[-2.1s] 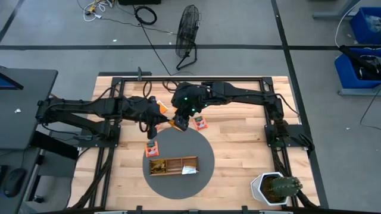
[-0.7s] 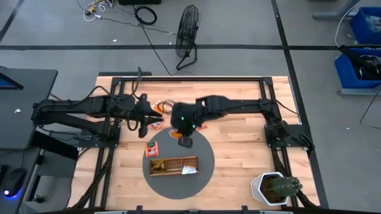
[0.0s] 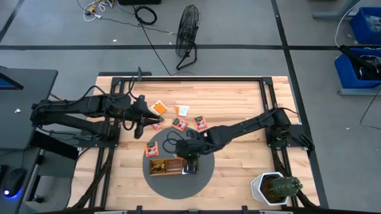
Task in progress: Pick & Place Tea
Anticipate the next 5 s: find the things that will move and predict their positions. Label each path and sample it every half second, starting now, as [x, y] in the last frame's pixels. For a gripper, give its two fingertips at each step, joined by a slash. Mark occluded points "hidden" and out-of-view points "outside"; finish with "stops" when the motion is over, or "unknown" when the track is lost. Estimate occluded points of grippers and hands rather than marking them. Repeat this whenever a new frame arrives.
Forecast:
orange and white tea packet: [180, 158] [185, 163] [187, 165] stops
robot's left gripper: [160, 118]/[160, 122] [160, 121]/[160, 124] [161, 120]/[161, 123] [163, 118]/[162, 121] [162, 118]/[162, 121] [160, 119]/[160, 122] [150, 107]/[153, 109] [153, 102]/[160, 104] [153, 99]/[159, 100] [150, 97]/[155, 100] [150, 99]/[156, 102]
robot's right gripper: [182, 155]/[182, 155] [187, 162]/[187, 162] [189, 163]/[189, 163] [192, 166]/[192, 165] [194, 164]/[192, 158] [193, 130]/[194, 123] [188, 107]/[191, 101] [185, 109]/[186, 103] [185, 108]/[187, 102] [187, 110]/[190, 105] [187, 110]/[189, 105]

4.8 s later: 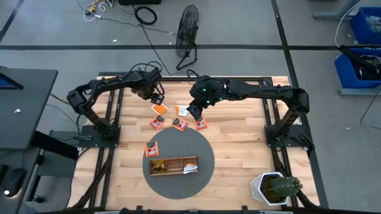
orange and white tea packet: [159, 108] [159, 108] [159, 108] [158, 108] [158, 107] [159, 103] [162, 100] [164, 99] stops
robot's left gripper: [149, 99]/[155, 102] [152, 103]/[157, 106] [151, 106]/[156, 109] [151, 110]/[155, 112] [154, 109]/[154, 109] [156, 102]/[156, 102] [157, 96]/[157, 96] [160, 93]/[160, 93] [161, 94]/[161, 94] stops
robot's right gripper: [187, 110]/[190, 105] [186, 111]/[189, 106] [186, 111]/[189, 106] [186, 111]/[189, 106] [187, 111]/[189, 106] [186, 112]/[189, 107] [178, 104]/[180, 98] [174, 98]/[177, 93] [172, 90]/[175, 84] [170, 93]/[173, 87] [168, 100]/[171, 94]

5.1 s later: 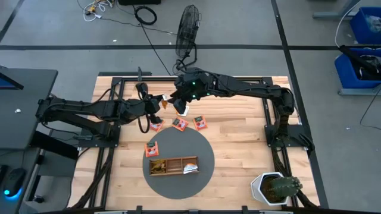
orange and white tea packet: [165, 102] [168, 100] [170, 99] [168, 98] [161, 95] [160, 95] [160, 97] [160, 101] [160, 104] [166, 107] [168, 108]
robot's left gripper: [164, 95]/[164, 95] [164, 95]/[164, 95] [165, 95]/[166, 96] [157, 89]/[160, 93] [153, 94]/[155, 101] [158, 95]/[160, 101] [159, 99]/[159, 99] [158, 102]/[158, 102] [158, 104]/[158, 104] [165, 108]/[165, 109] [167, 108]/[167, 108]
robot's right gripper: [168, 102]/[170, 97] [167, 100]/[169, 94] [168, 97]/[168, 97] [169, 98]/[169, 98] [161, 90]/[161, 90] [160, 93]/[160, 93] [164, 92]/[164, 91] [169, 90]/[169, 83] [162, 103]/[162, 95] [166, 108]/[167, 100] [170, 109]/[170, 103]

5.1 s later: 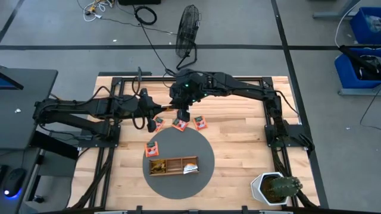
orange and white tea packet: [168, 108] [175, 113] [187, 128] [186, 158] [185, 163] [188, 163] [189, 162] stops
robot's left gripper: [167, 108]/[167, 108] [165, 107]/[165, 109] [157, 107]/[158, 109] stops
robot's right gripper: [170, 107]/[170, 104] [176, 105]/[176, 105] [188, 126]/[188, 126] [186, 154]/[186, 154] [187, 160]/[187, 160] [190, 160]/[190, 160] [191, 162]/[191, 162] [191, 166]/[191, 160] [190, 148]/[191, 140] [186, 113]/[189, 108] [184, 108]/[188, 104]

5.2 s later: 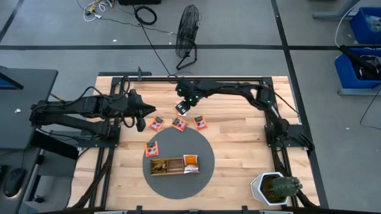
white tea packet with orange edge: [182, 110] [182, 110] [182, 110] [182, 110] [182, 110] [182, 110] [182, 110] [182, 110] hidden [181, 107] [179, 96]
robot's left gripper: [156, 108]/[156, 110] [155, 108]/[156, 110] [155, 108]/[155, 109] [161, 104]/[162, 105] [169, 108]/[173, 110] [173, 103]/[178, 107] [174, 107]/[179, 110] [175, 108]/[180, 111] [176, 109]/[177, 111] [176, 105]/[177, 105] [176, 91]/[176, 91]
robot's right gripper: [185, 108]/[188, 105] [183, 108]/[188, 106] [184, 114]/[188, 110] [189, 117]/[192, 112] [190, 116]/[194, 111] [187, 118]/[191, 113] [186, 119]/[190, 114] [185, 119]/[189, 114] [185, 119]/[189, 114] [186, 116]/[190, 112] [191, 95]/[196, 92]

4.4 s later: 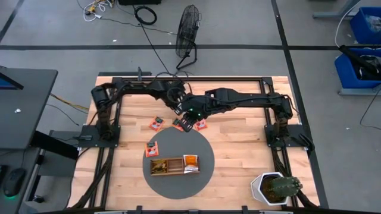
white tea packet with orange edge: [181, 109] [179, 98] [180, 92] [181, 93] [180, 91] [180, 90] [181, 90] [182, 89] [186, 114] [187, 131] [187, 145]
robot's left gripper: [176, 108]/[176, 108] [177, 93]/[177, 93] [176, 91]/[176, 91] [178, 90]/[178, 90] [178, 88]/[178, 88] [178, 87]/[178, 87] [178, 87]/[178, 87] [175, 85]/[177, 87] [155, 77]/[160, 81] [150, 80]/[155, 84] [146, 85]/[151, 90]
robot's right gripper: [185, 118]/[190, 113] [190, 99]/[195, 95] [185, 84]/[191, 82] [184, 86]/[191, 83] [183, 85]/[189, 83] [182, 86]/[187, 85] [184, 86]/[184, 86] [187, 86]/[187, 86] [190, 108]/[190, 108] [188, 138]/[188, 138] [192, 152]/[192, 152]

